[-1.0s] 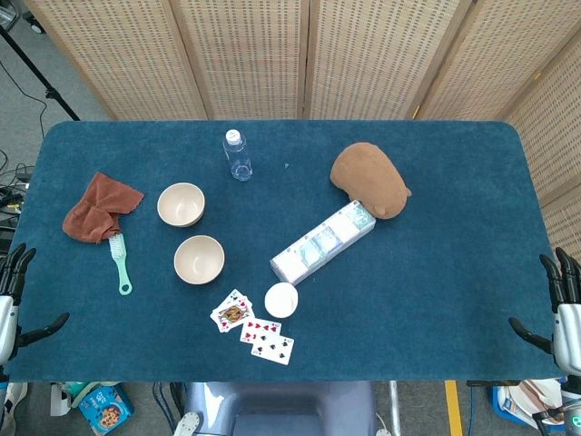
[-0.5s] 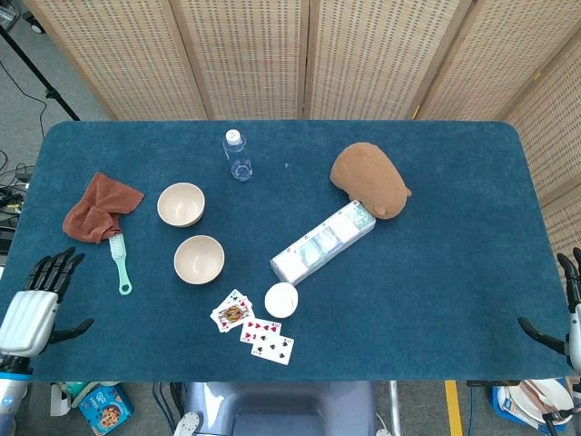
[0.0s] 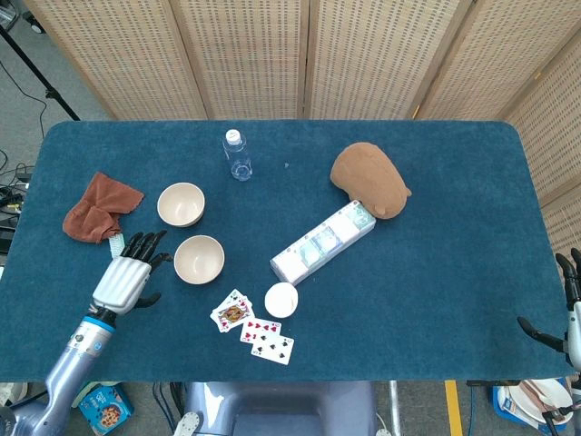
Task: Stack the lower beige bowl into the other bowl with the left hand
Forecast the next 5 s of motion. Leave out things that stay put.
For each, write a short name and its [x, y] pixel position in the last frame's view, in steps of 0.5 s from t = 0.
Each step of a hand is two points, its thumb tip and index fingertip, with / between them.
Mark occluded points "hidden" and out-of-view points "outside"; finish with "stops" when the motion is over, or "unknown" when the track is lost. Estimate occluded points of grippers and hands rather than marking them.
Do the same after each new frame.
beige bowl: [199, 260] [199, 260] [206, 257] [199, 240] [176, 205] [161, 188] [173, 195] [179, 203] stops
left robot hand: [160, 294]/[172, 259] [189, 283]/[196, 269] [193, 278]/[197, 272] [185, 264]/[186, 261] [165, 230]/[166, 227] [154, 212]/[154, 207] [166, 218]/[166, 212] [166, 223]/[172, 195] [154, 236]/[157, 195] [153, 250]/[159, 207] [157, 259]/[163, 217]
right robot hand: [518, 318]/[556, 253] [517, 318]/[555, 254] [515, 319]/[553, 255] [513, 320]/[550, 255] [512, 320]/[548, 256] [511, 320]/[546, 257] [513, 321]/[549, 259] [515, 322]/[549, 260] [515, 323]/[549, 260] [513, 324]/[547, 260] [510, 324]/[544, 260]

